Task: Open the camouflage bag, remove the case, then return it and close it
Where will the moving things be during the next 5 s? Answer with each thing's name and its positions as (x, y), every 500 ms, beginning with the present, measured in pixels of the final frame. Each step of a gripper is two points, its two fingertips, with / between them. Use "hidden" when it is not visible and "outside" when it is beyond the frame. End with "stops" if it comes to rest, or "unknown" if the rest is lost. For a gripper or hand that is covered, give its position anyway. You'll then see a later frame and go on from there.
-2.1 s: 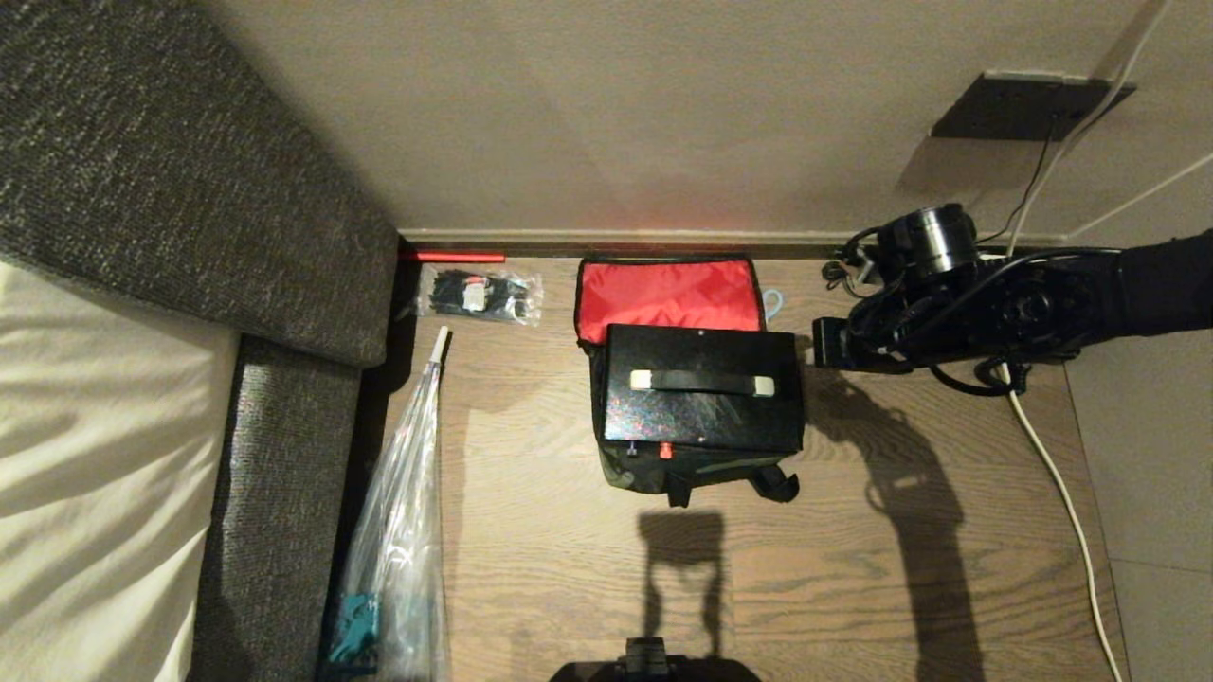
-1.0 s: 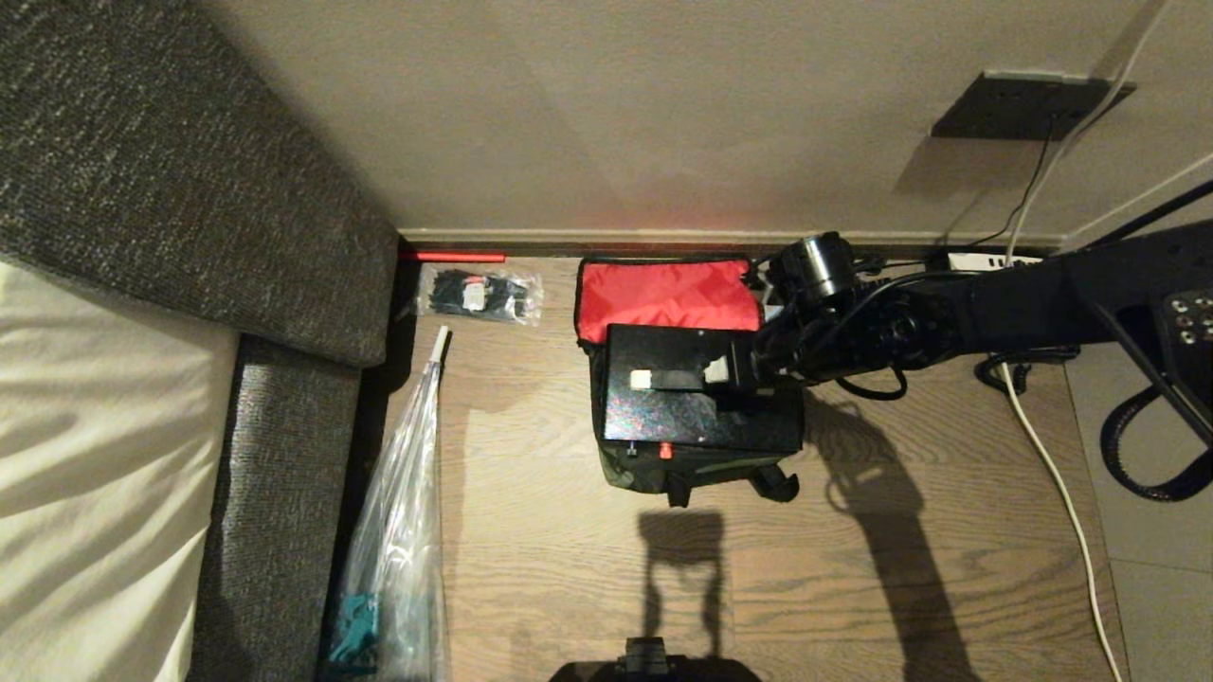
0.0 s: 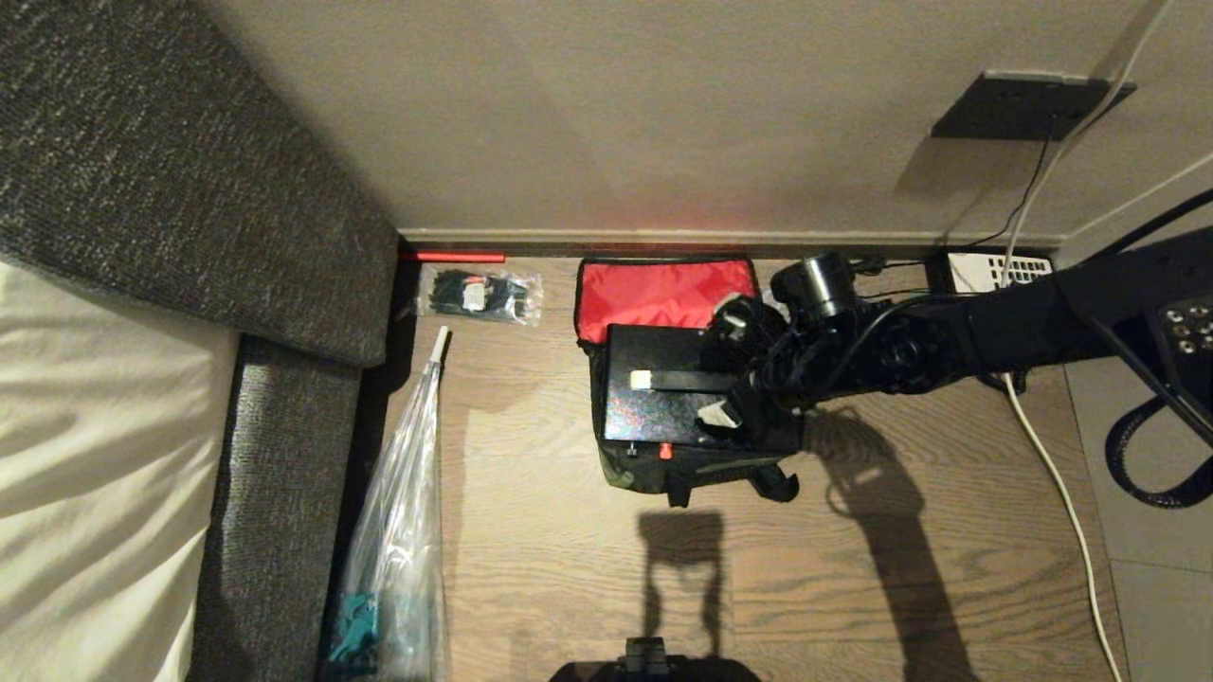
camouflage bag with red lining: (690, 385) (690, 385) (690, 385) (691, 387) (692, 393) (694, 406) (695, 418) (698, 425) stops
black case with handle: (701, 390) (701, 390) (701, 390) (702, 394) (702, 403) (700, 421) (697, 439) (698, 450) (704, 452) stops
robot's right gripper: (700, 416)/(744, 369) (700, 421)/(722, 349) (690, 416)/(711, 351) (702, 393)/(708, 374) (711, 425)/(718, 407) (701, 463)/(708, 445) (699, 474)/(708, 457) (722, 465)/(732, 449) (715, 462)/(725, 446) (687, 499)/(713, 456) (718, 414)/(768, 396)

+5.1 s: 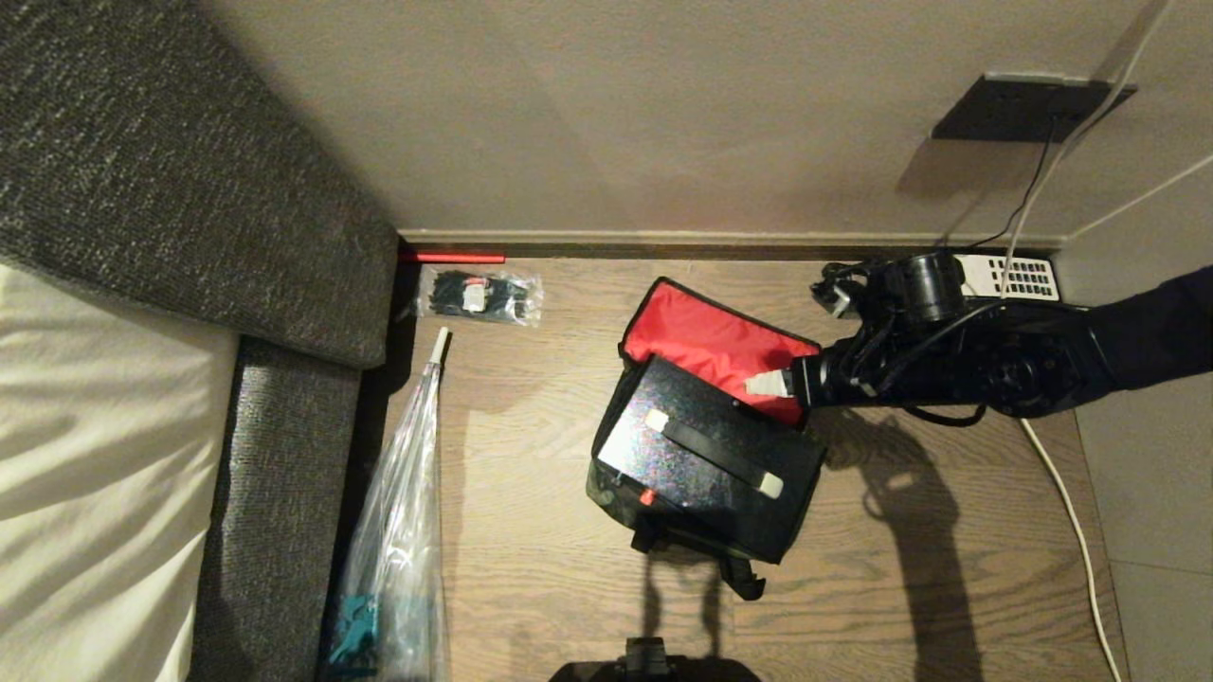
camouflage bag with red lining: (705, 426) (705, 426) (705, 426) (705, 426) (705, 426) (707, 429) (708, 447) (709, 453) (709, 445) stops
robot's right gripper: (742, 389)/(796, 382) (809, 373)/(867, 398) (793, 361)/(833, 409) (778, 329)/(805, 377) (783, 333)/(797, 357) (795, 340)/(796, 342) (805, 430)/(807, 430) (804, 423)/(806, 421) (790, 413)/(791, 411) (781, 406)/(782, 403) (800, 388)/(801, 384)

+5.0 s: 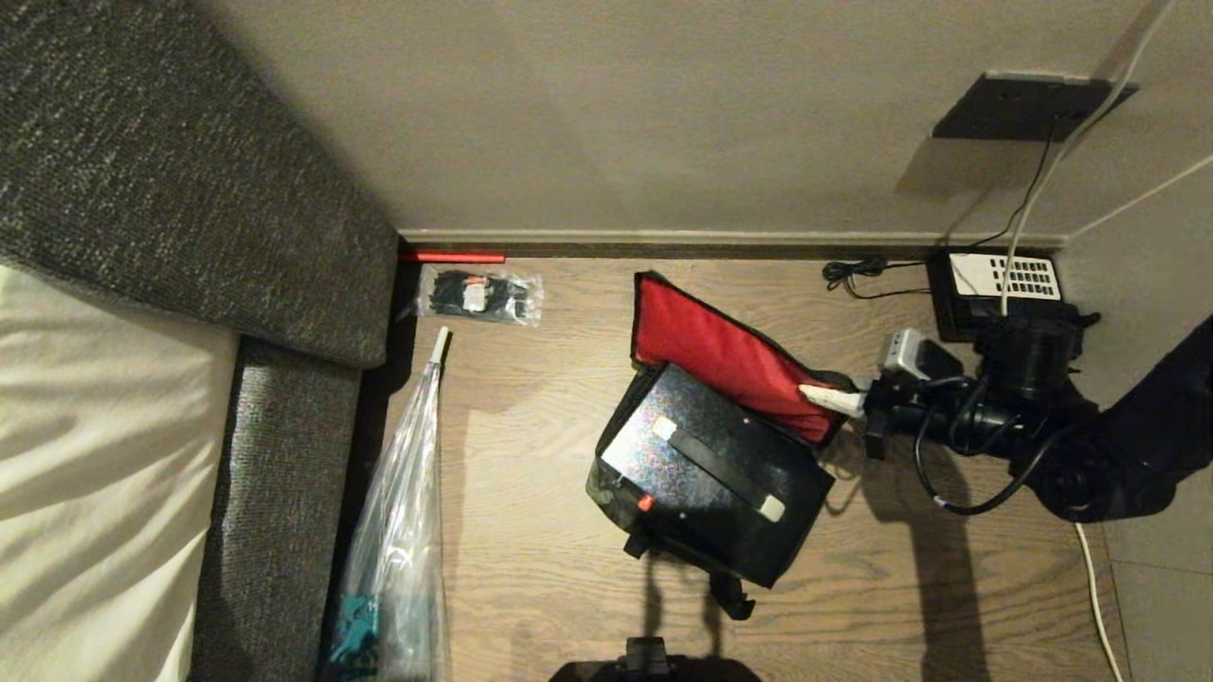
robot's right gripper: (800, 388)/(801, 384) (813, 372)/(814, 368) (787, 451)/(787, 447) (763, 531)/(763, 515) (754, 582)/(754, 523) (735, 578)/(746, 519) (749, 570)/(767, 514) (802, 565)/(822, 498) (835, 496)/(856, 467) (971, 531)/(973, 531) (1175, 657)/(1177, 656)

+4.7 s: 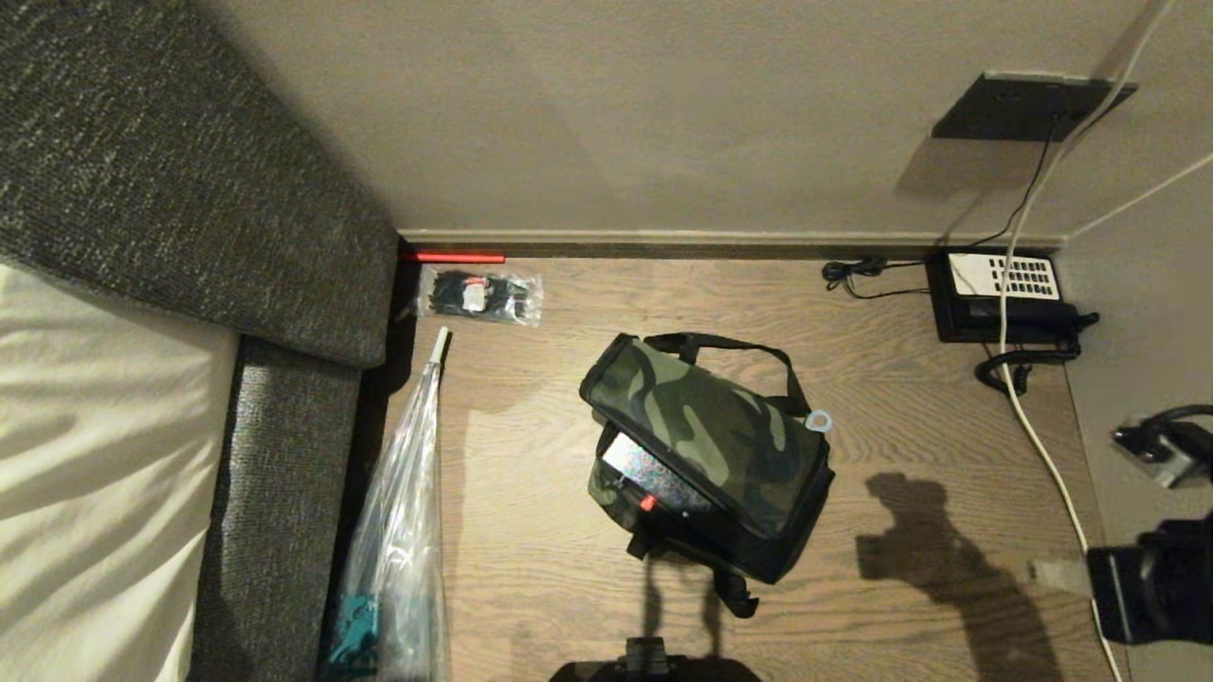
camouflage bag with red lining: (707, 458) (707, 458) (707, 458) (706, 461) (702, 478) (698, 501) (695, 525) (695, 549) (694, 573) (694, 595) (694, 617)
black case with handle: (715, 472) (715, 472) (715, 472) (713, 475) (707, 491) (702, 514) (699, 537) (697, 560) (695, 583) (693, 605) (692, 628)
robot's right gripper: (1025, 562)/(1027, 561) outside outside stops

